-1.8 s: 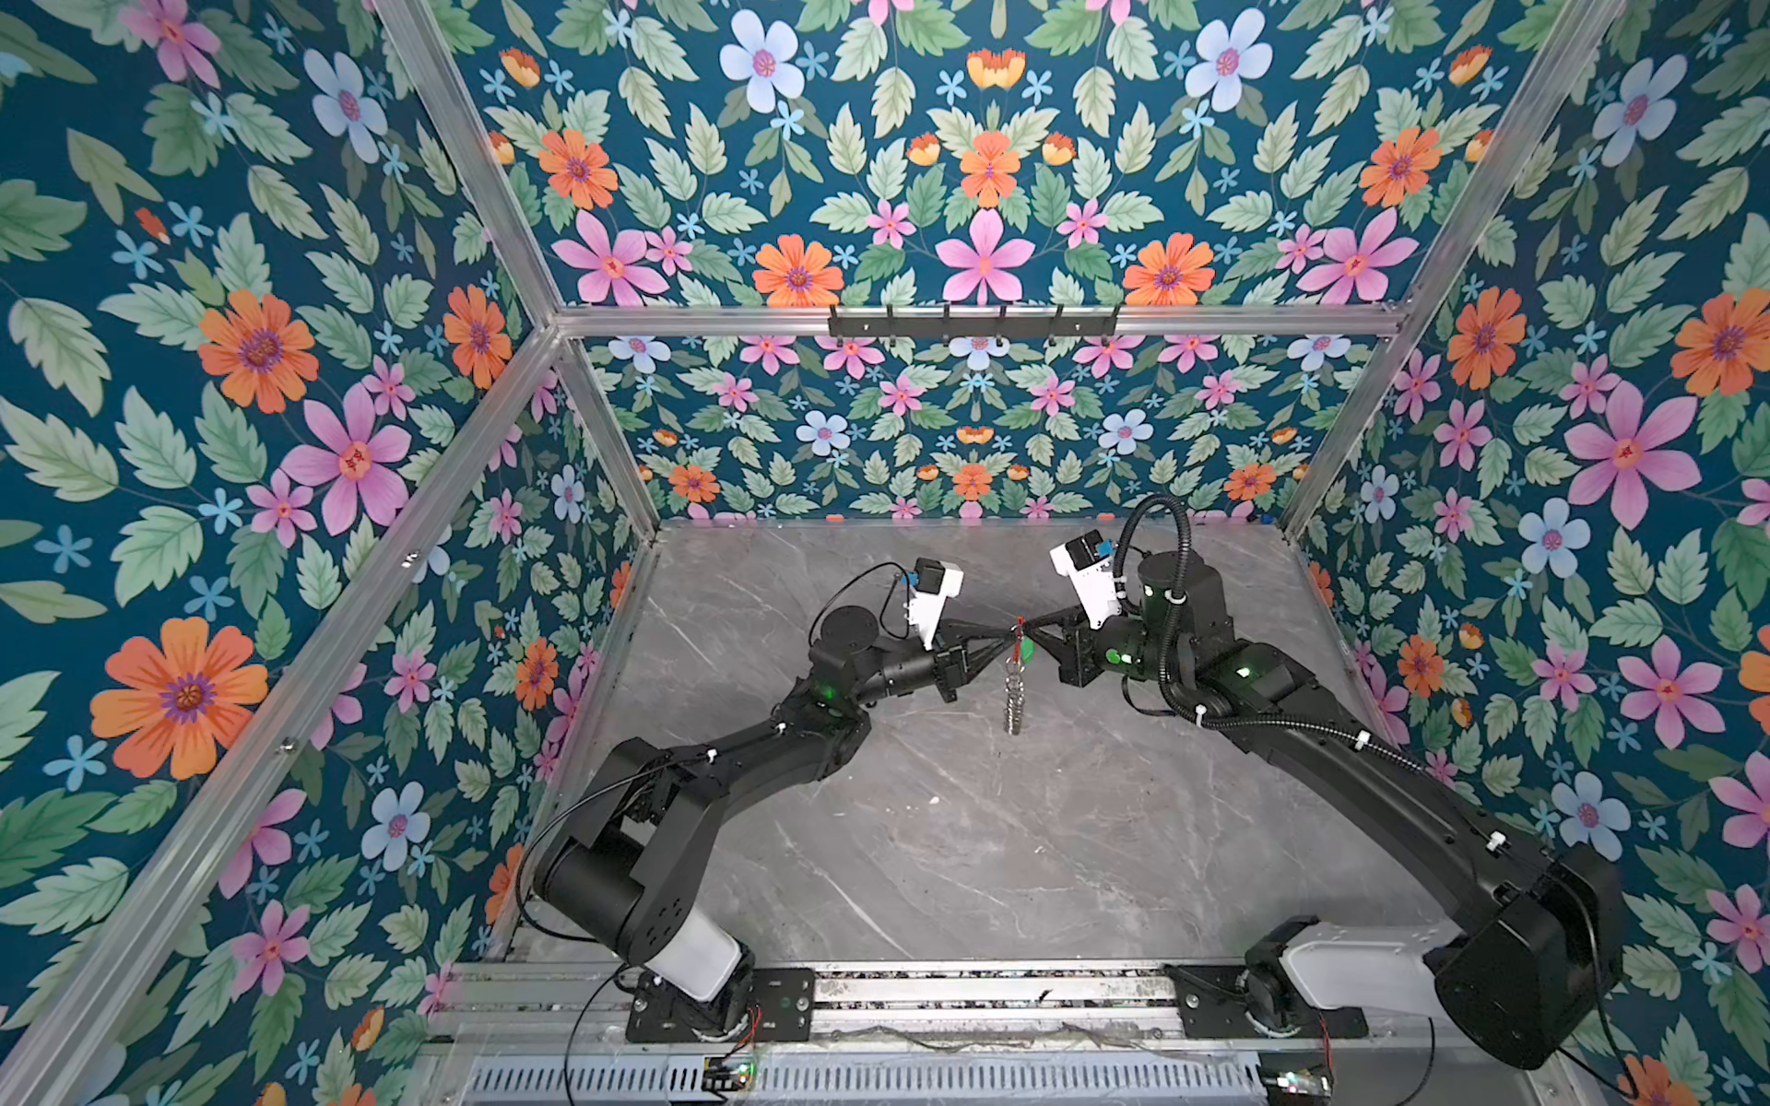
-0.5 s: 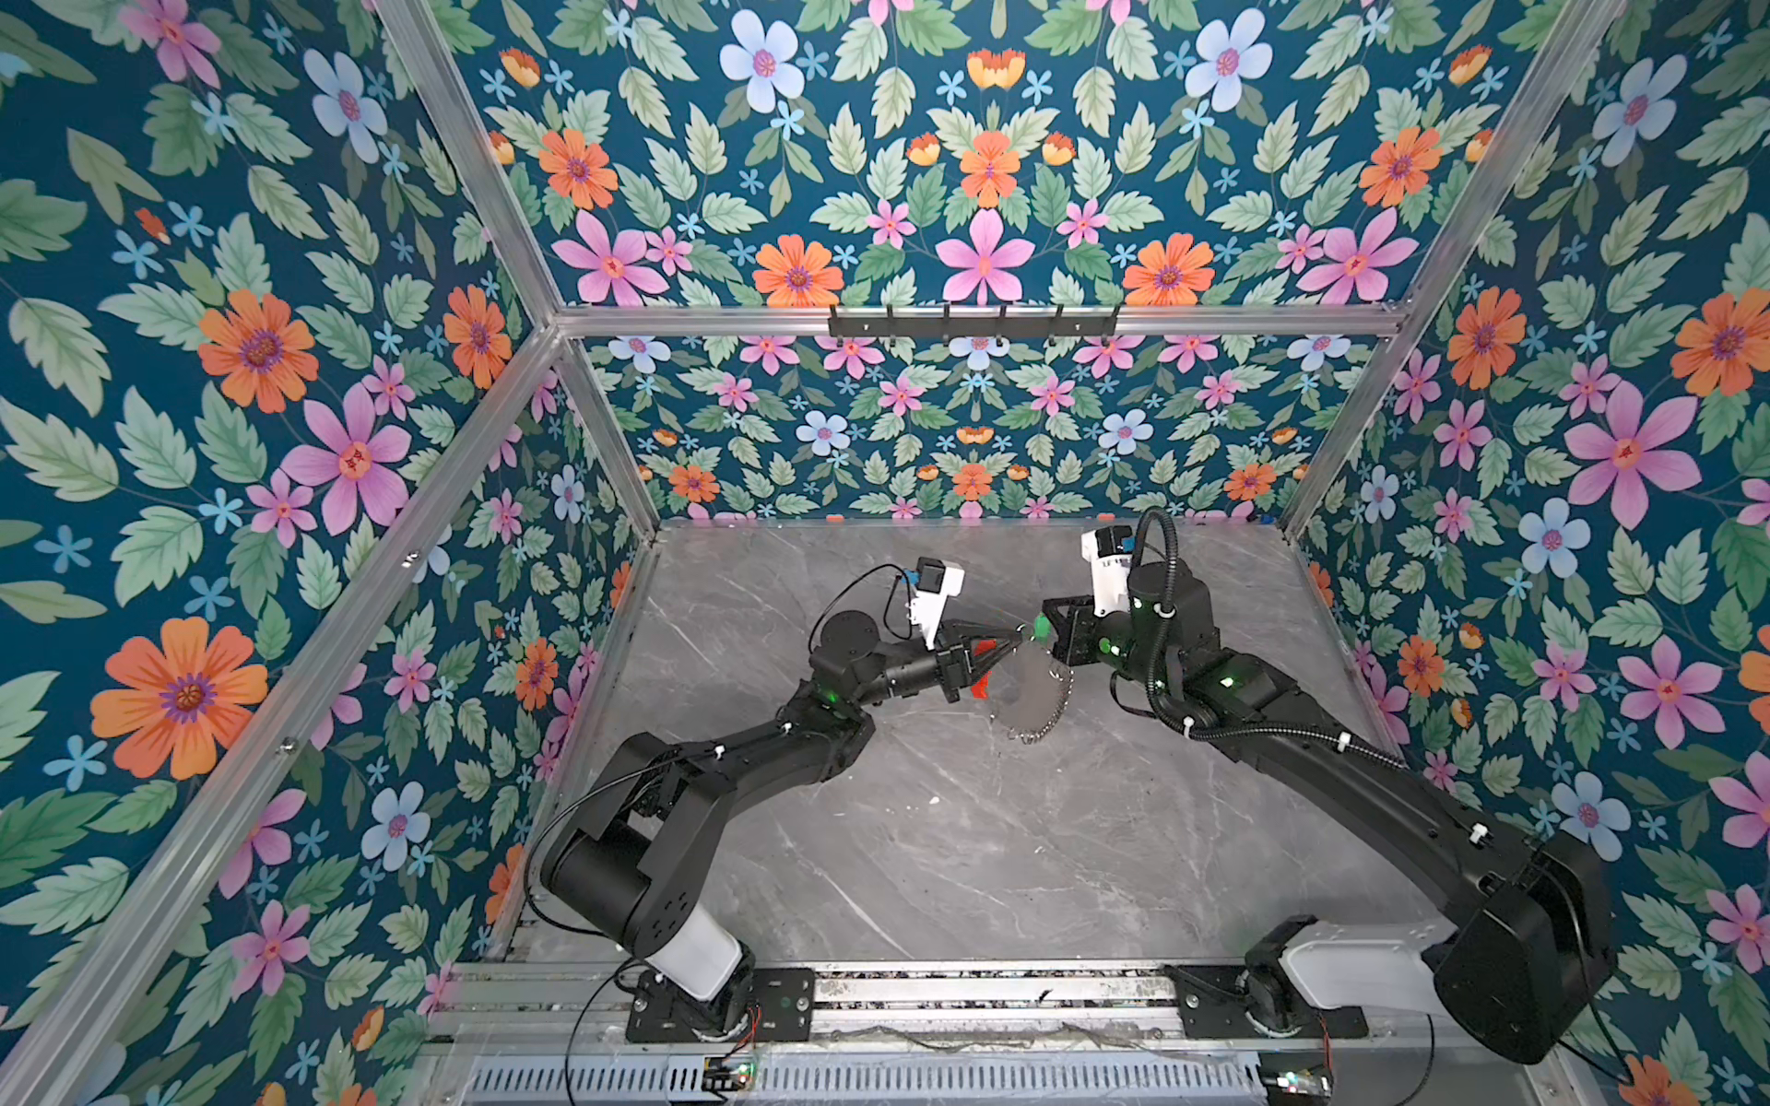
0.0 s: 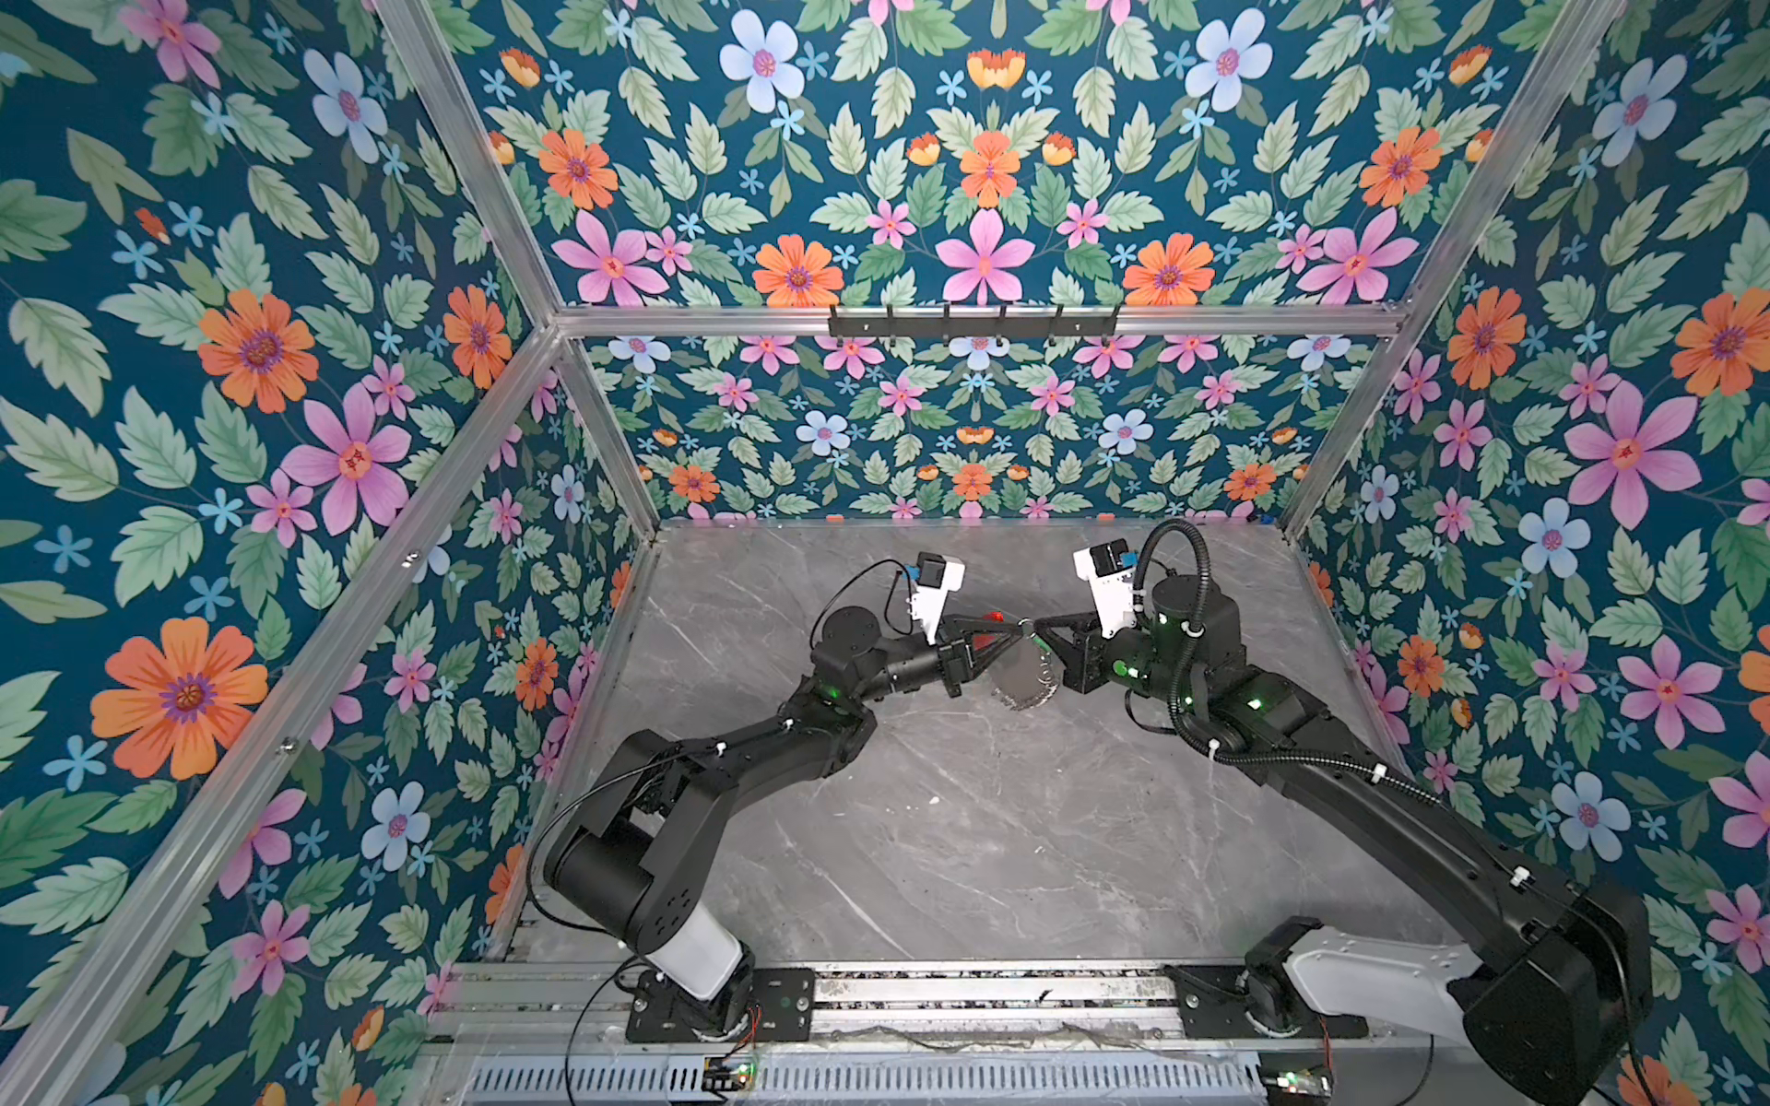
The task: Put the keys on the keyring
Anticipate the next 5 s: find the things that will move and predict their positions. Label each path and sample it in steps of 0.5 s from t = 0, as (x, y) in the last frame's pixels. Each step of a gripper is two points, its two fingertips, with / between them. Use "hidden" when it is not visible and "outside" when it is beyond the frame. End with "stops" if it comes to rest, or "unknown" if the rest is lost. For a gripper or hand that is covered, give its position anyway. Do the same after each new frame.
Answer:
key with red tag: (993, 625) (1014, 625) (1032, 623) (1039, 618) (1000, 630) (993, 639) (1011, 613) (1019, 612) (1009, 621) (990, 655) (1007, 629)

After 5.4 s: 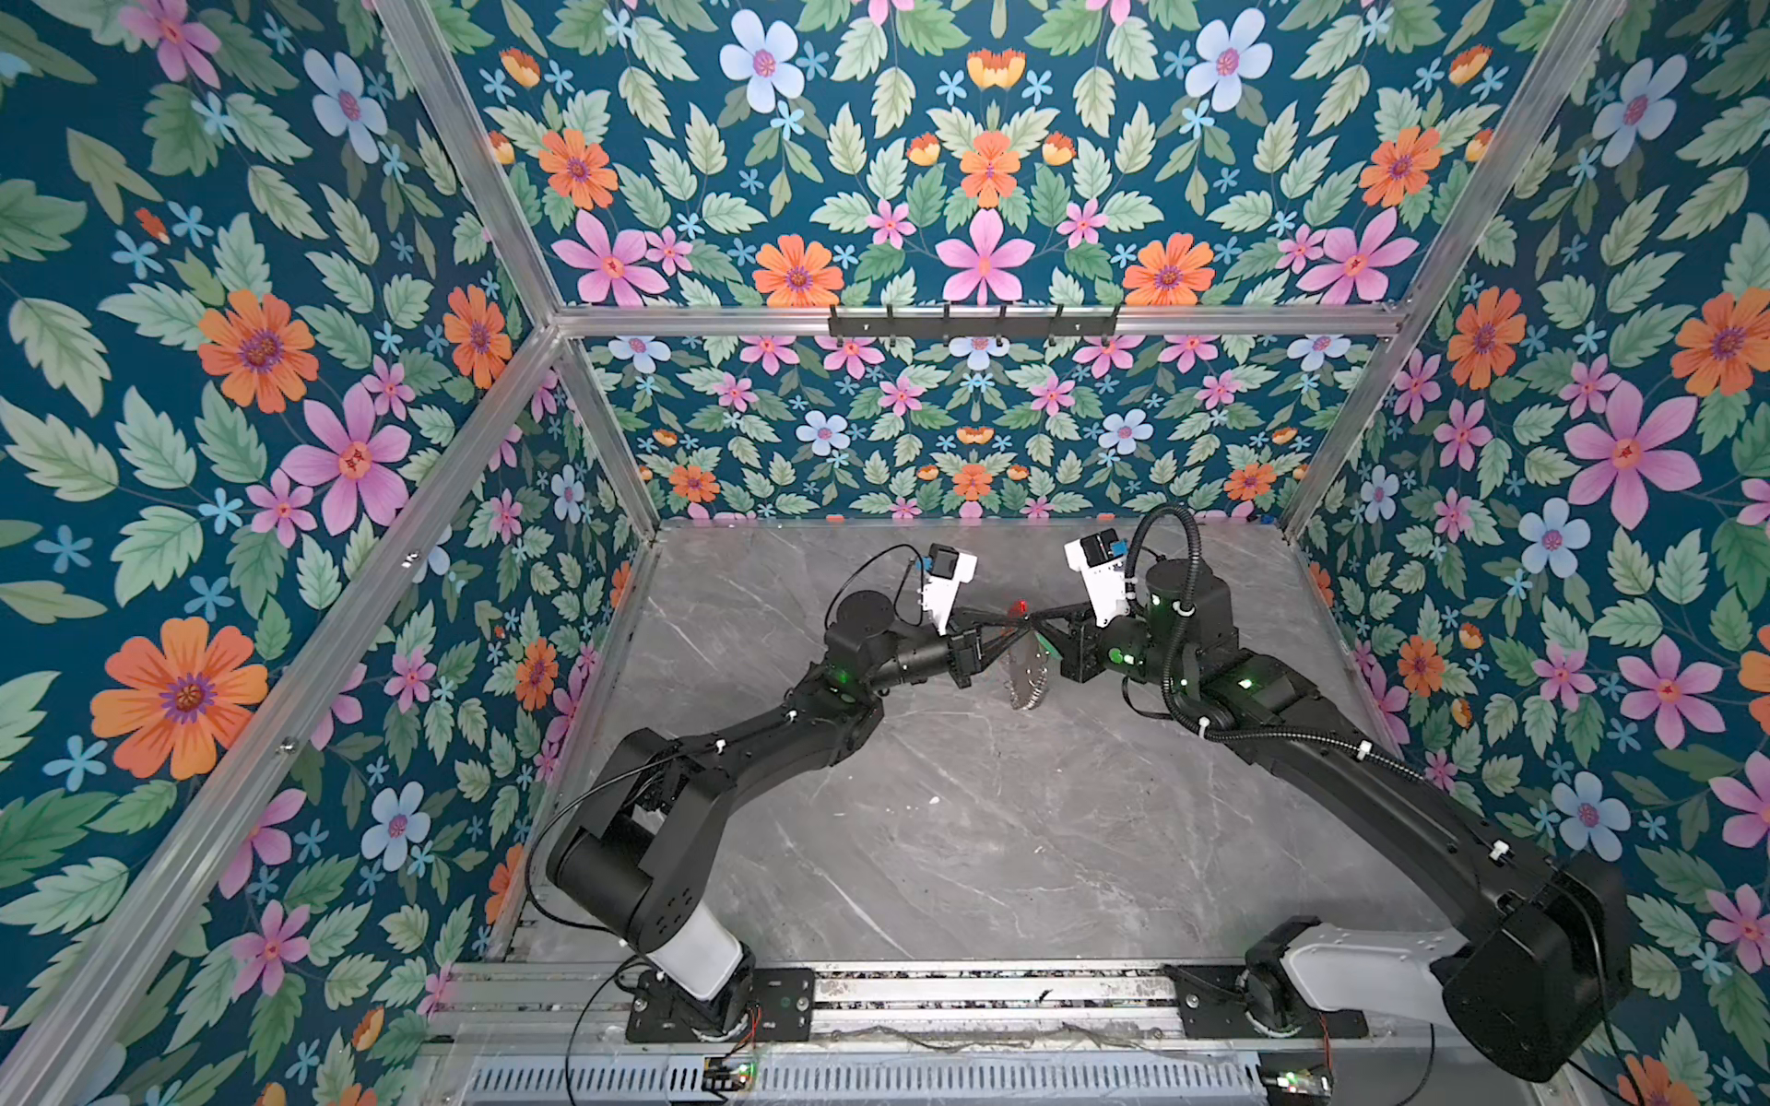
large metal keyring holder: (1026, 666) (1032, 672) (1029, 667) (1023, 687) (991, 718) (951, 727) (974, 727) stops
key with red tag: (1021, 608) (1012, 619) (1012, 614) (1007, 639) (985, 686) hidden hidden hidden hidden hidden hidden
key with green tag: (1045, 644) (1045, 639) (1054, 623) (1068, 651) (1115, 709) (1120, 703) (1144, 715) stops
robot's left gripper: (1029, 626)/(1029, 626) (1027, 622)/(1027, 622) (1029, 630)/(1029, 630) (1017, 650)/(1017, 650) (974, 667)/(974, 667) (1007, 709)/(1007, 709) (1033, 712)/(1033, 713) (1031, 678)/(1040, 688) (1022, 690)/(1029, 703) (1041, 718)/(1045, 729) (1043, 722)/(1047, 735)
robot's right gripper: (1032, 619)/(1032, 619) (1034, 609)/(1034, 609) (1054, 598)/(1055, 598) (1078, 627)/(1078, 627) (1120, 695)/(1121, 695) (1133, 687)/(1133, 688) (1148, 696)/(1148, 696) stops

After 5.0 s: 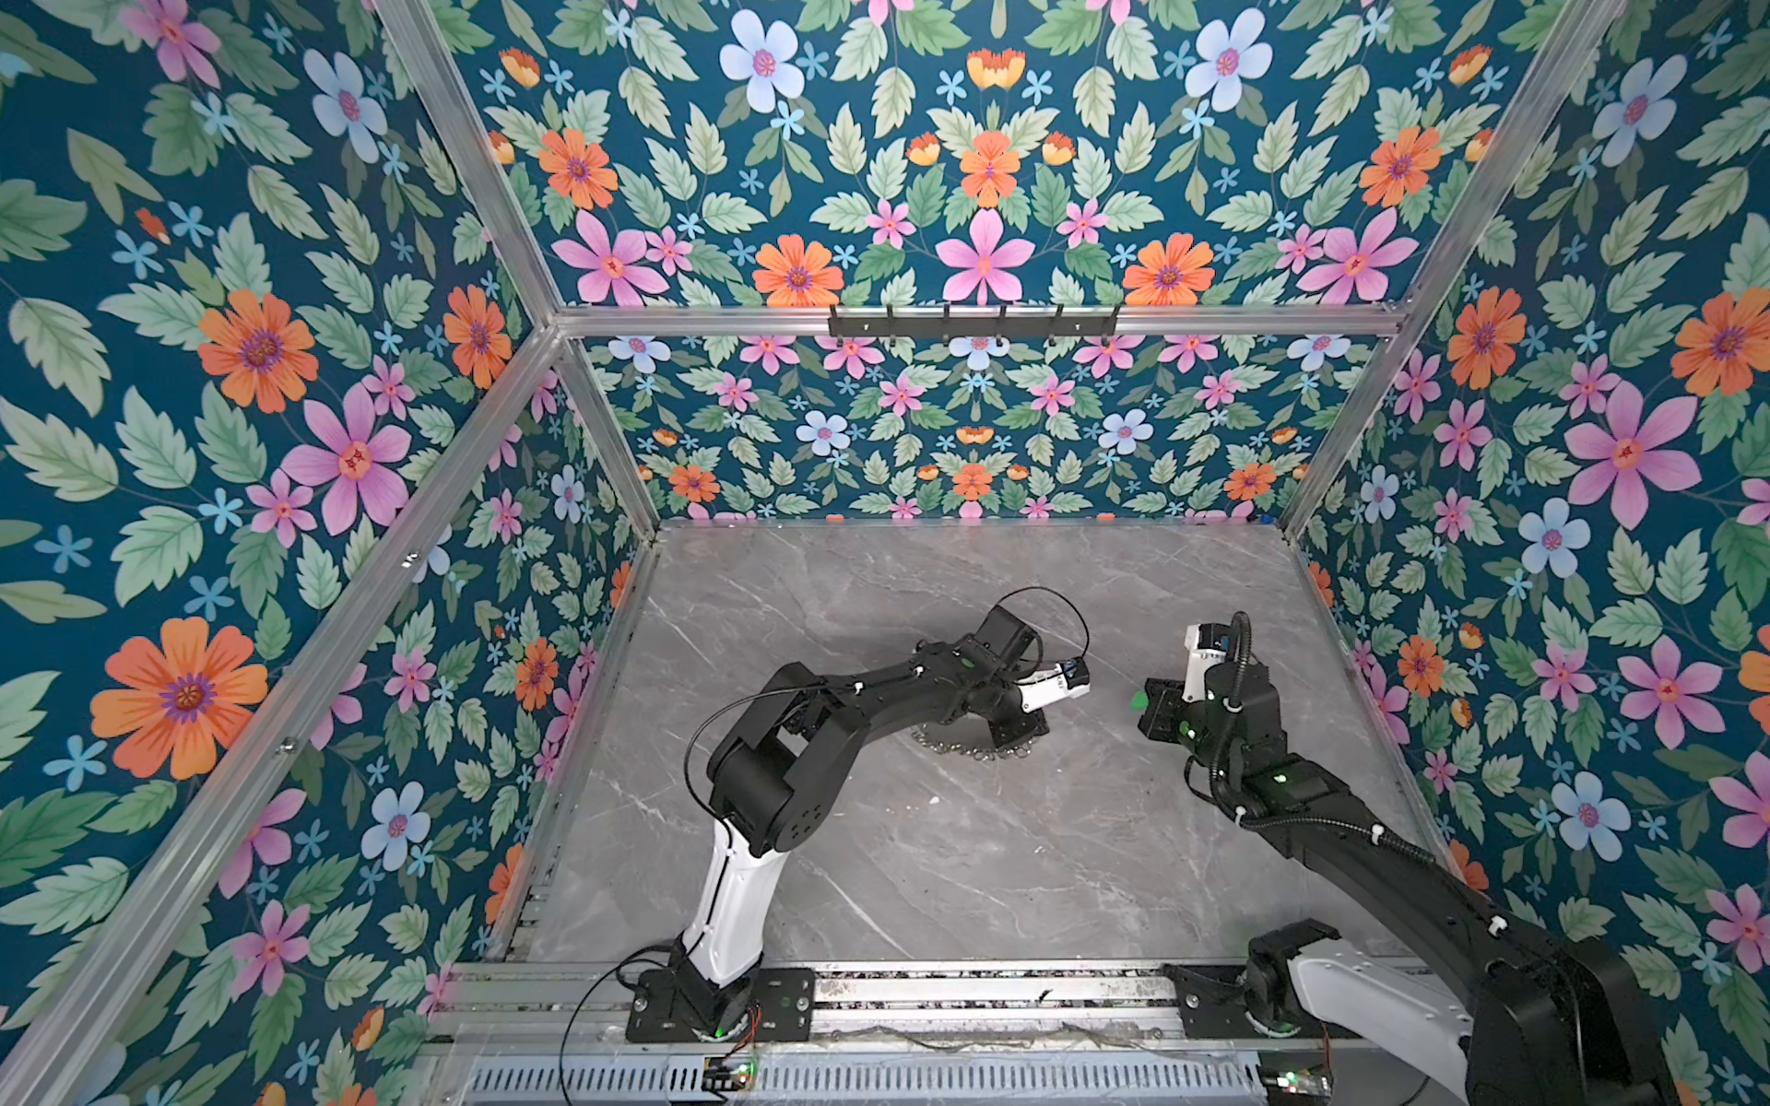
large metal keyring holder: (979, 724) (979, 724) (979, 724) (977, 726) (982, 725) (1023, 712) (1050, 690) (1033, 645) (1053, 674) (1015, 688) (1021, 706)
key with red tag: hidden hidden hidden hidden hidden hidden (1018, 672) (1002, 618) (1012, 660) (1003, 634) (1012, 670)
key with green tag: (1140, 702) (1141, 702) (1142, 701) (1142, 698) (1135, 695) (1101, 685) (1072, 677) (1073, 673) (1081, 666) hidden hidden
robot's left gripper: (1043, 722)/(1047, 735) (1040, 709)/(1045, 721) (1038, 711)/(1044, 725) (1036, 723)/(1036, 723) (1033, 726)/(1033, 726) (1044, 682)/(1044, 682) (1055, 648)/(1055, 648) (1049, 629)/(1049, 629) (1039, 623)/(1039, 623) (1022, 646)/(1022, 646) (1024, 658)/(1024, 658)
robot's right gripper: (1147, 685)/(1147, 685) (1147, 685)/(1148, 685) (1149, 683)/(1150, 683) (1149, 683)/(1150, 683) (1151, 681)/(1151, 681) (1097, 670)/(1098, 670) (1067, 662)/(1067, 662) (1074, 651)/(1074, 651) (1088, 645)/(1088, 645) (1109, 711)/(1110, 711) (1113, 709)/(1113, 709)

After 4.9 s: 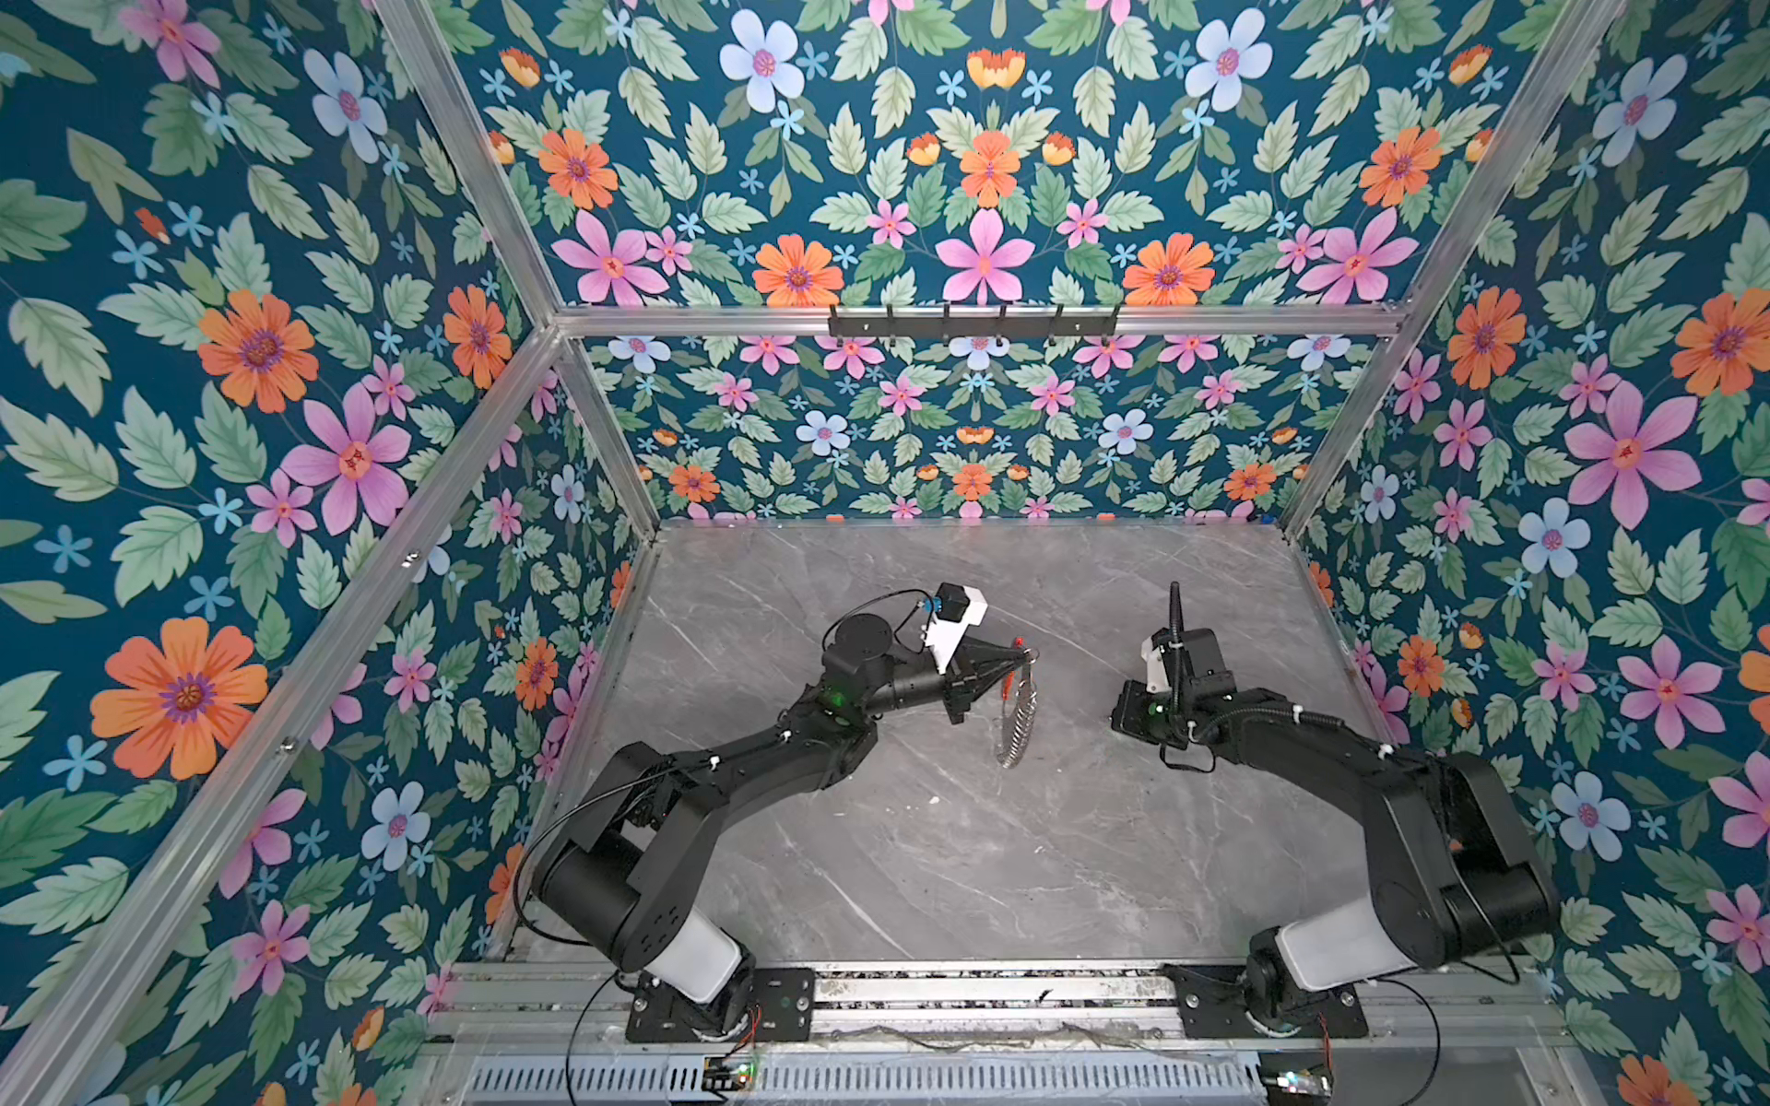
large metal keyring holder: (1018, 708) (1032, 700) (1038, 684) (1044, 669) (1045, 660) (1045, 670) (1038, 689) (1032, 716) (1027, 712) (1013, 715) (1027, 690)
key with red tag: (1012, 672) (1012, 664) (1012, 646) (1012, 628) (1026, 605) (1065, 645) (1060, 651) (1046, 672) (1033, 671) (1021, 684) (1033, 645)
robot's left gripper: (1024, 657)/(1024, 657) (1025, 658)/(1025, 658) (1036, 628)/(1036, 628) (1040, 612)/(1040, 612) (1040, 609)/(1040, 609) (1039, 612)/(1041, 617) (1032, 613)/(1038, 626) (1031, 643)/(1035, 658) stops
robot's right gripper: (1114, 716)/(1115, 716) (1110, 672)/(1126, 678) (1081, 627)/(1085, 627) (1060, 617)/(1062, 615) (1052, 612)/(1052, 612) (1059, 619)/(1059, 619) (1052, 654)/(1052, 654) (1049, 666)/(1050, 666) (1039, 668)/(1039, 668) (1035, 668)/(1035, 668) (1060, 652)/(1066, 649)

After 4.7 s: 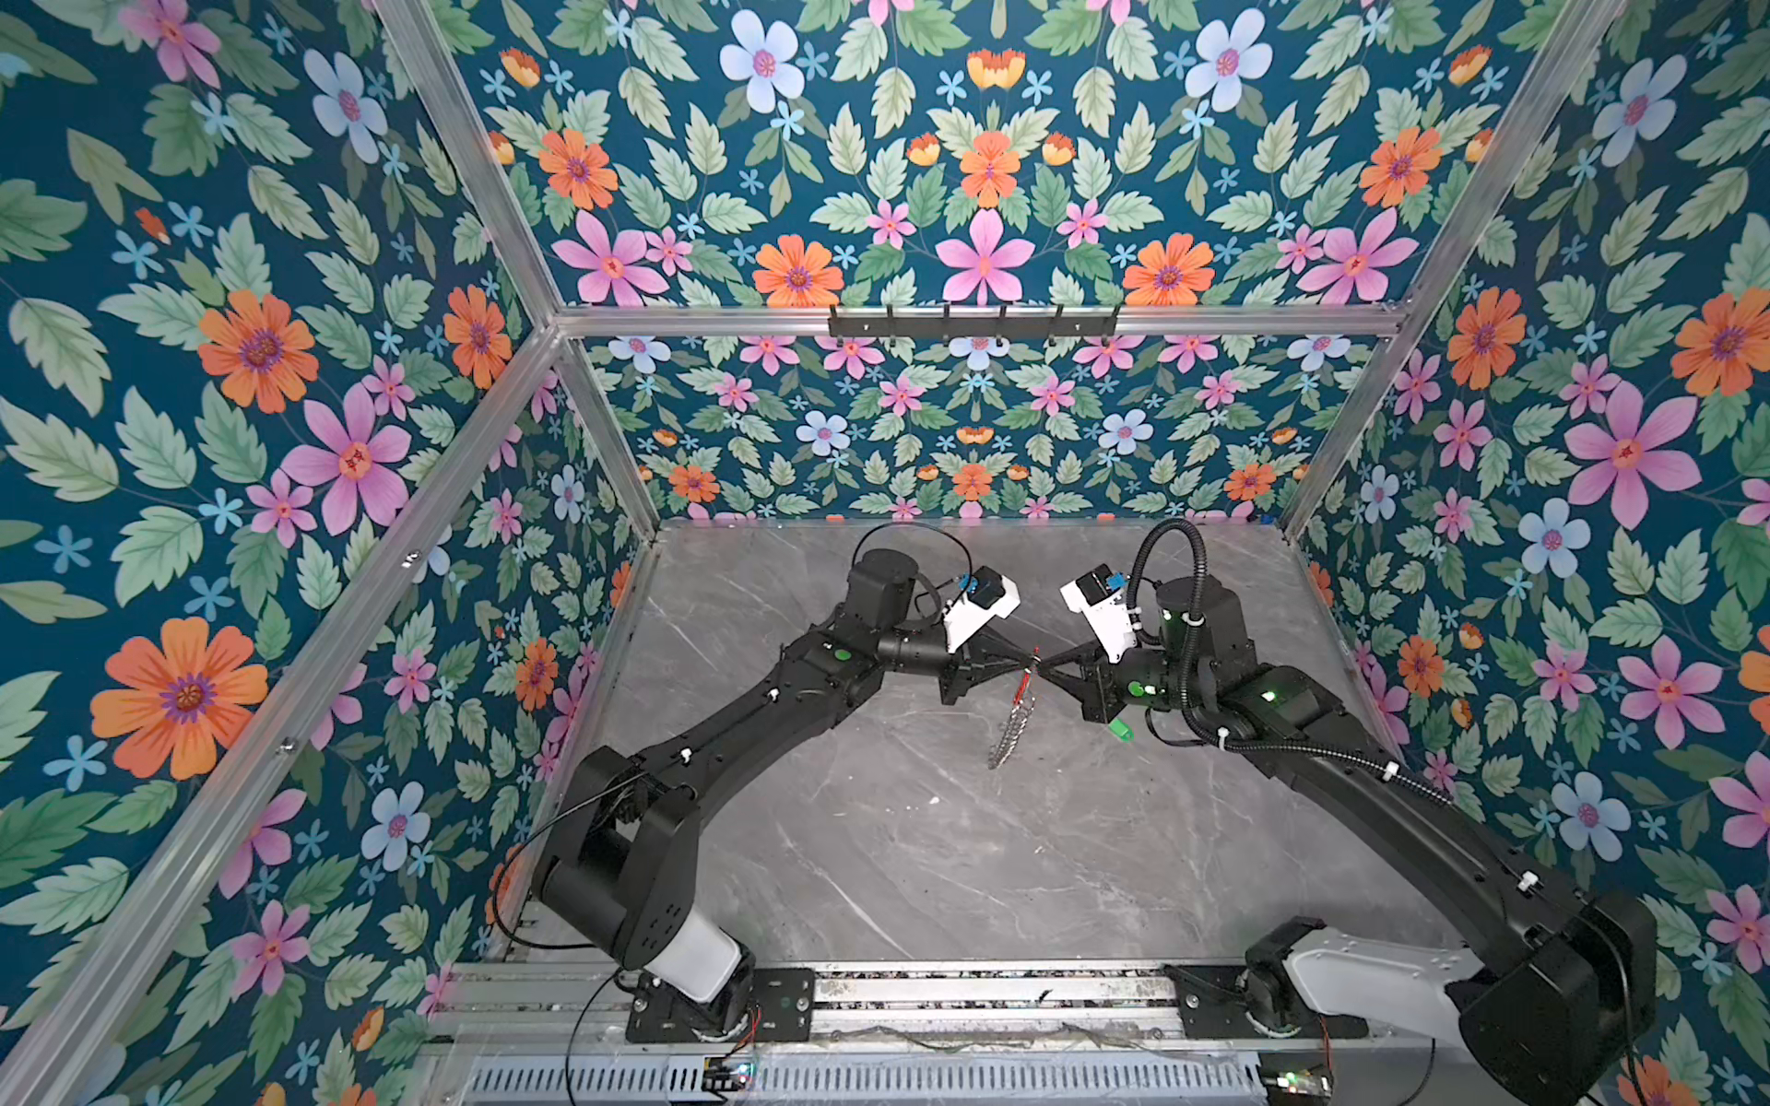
large metal keyring holder: (1012, 716) (1037, 672) (1033, 672) (1029, 672) (1045, 665) (1024, 635) (1029, 663) (1038, 696) (1032, 703) stops
key with red tag: (1023, 683) (1040, 619) (1020, 619) (1000, 619) (1027, 619) (1001, 581) (997, 624) (1000, 671) (993, 681) stops
robot's left gripper: (1031, 662)/(1031, 662) (1027, 630)/(1027, 630) (1033, 616)/(1033, 616) (1032, 610)/(1032, 610) (1035, 607)/(1035, 607) (1039, 605)/(1039, 605) (1033, 609)/(1038, 619) (1019, 638)/(1022, 650) (1021, 650)/(1024, 664) (1026, 654)/(1028, 666) (1030, 663)/(1030, 663)
robot's right gripper: (1039, 667)/(1039, 667) (1069, 638)/(1073, 637) (1034, 616)/(1036, 615) (1036, 615)/(1037, 615) (1050, 617)/(1055, 613) (1045, 610)/(1046, 610) (1043, 619)/(1043, 619) (1046, 661)/(1046, 661) stops

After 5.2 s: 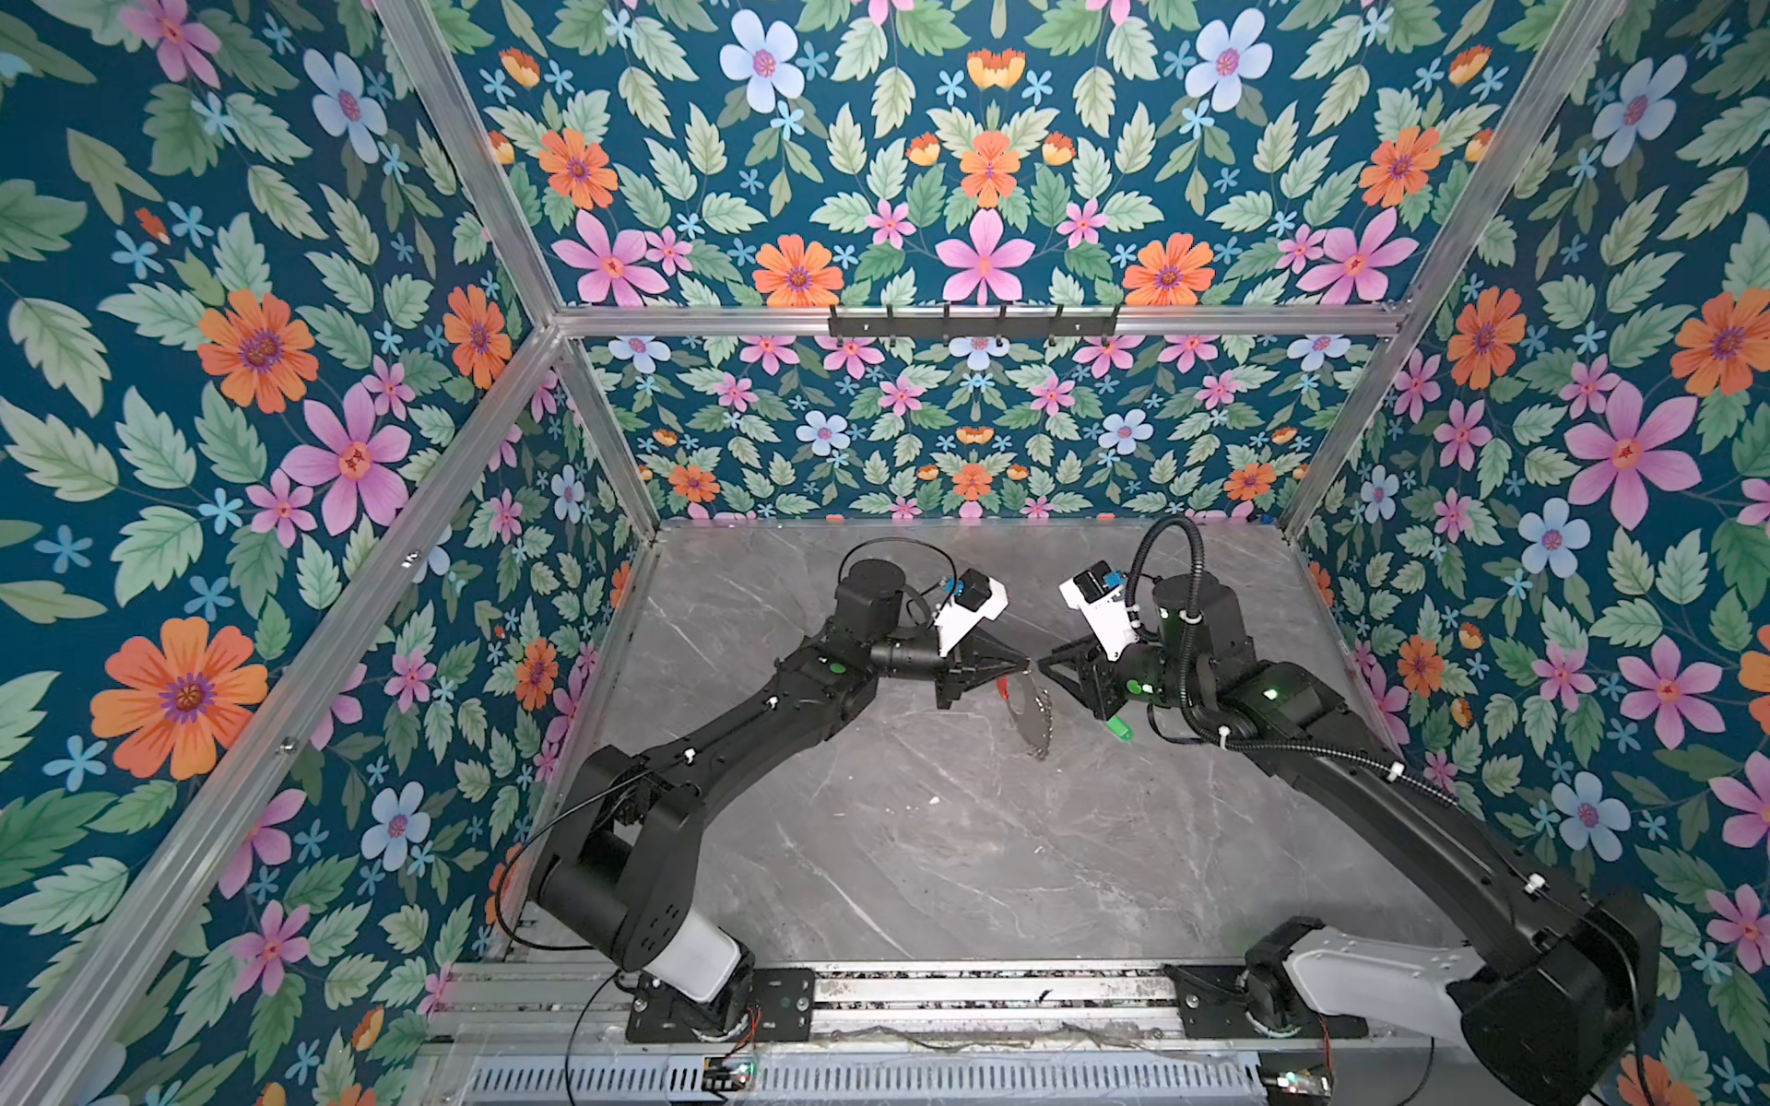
large metal keyring holder: (1029, 713) (1010, 688) (1024, 667) (1034, 667) (1017, 686) (1013, 691) (1017, 684) (1033, 686) (1015, 688) stops
key with red tag: (1004, 686) (1014, 638) (1014, 606) (1029, 626) (1036, 639) (1014, 639) (1002, 618) (1009, 655) (1013, 627) (1028, 637) (1032, 625)
key with green tag: (1115, 724) (1115, 724) (1115, 724) (1115, 724) (1115, 724) (1115, 724) (1115, 724) (1120, 727) (1123, 730) hidden (1054, 653)
robot's left gripper: (1027, 663)/(1027, 663) (1031, 636)/(1031, 636) (1033, 601)/(1033, 601) (1026, 605)/(1026, 605) (1025, 624)/(1025, 624) (1024, 631)/(1024, 631) stops
robot's right gripper: (1039, 666)/(1051, 656) (1045, 643)/(1056, 638) (1026, 623)/(1035, 619) (1104, 672)/(1116, 673) (1121, 700)/(1141, 709) (1110, 705)/(1127, 715) (1105, 704)/(1118, 711) (1105, 711)/(1112, 715) (1117, 714)/(1117, 714) (1110, 668)/(1110, 668) (1069, 642)/(1070, 642)

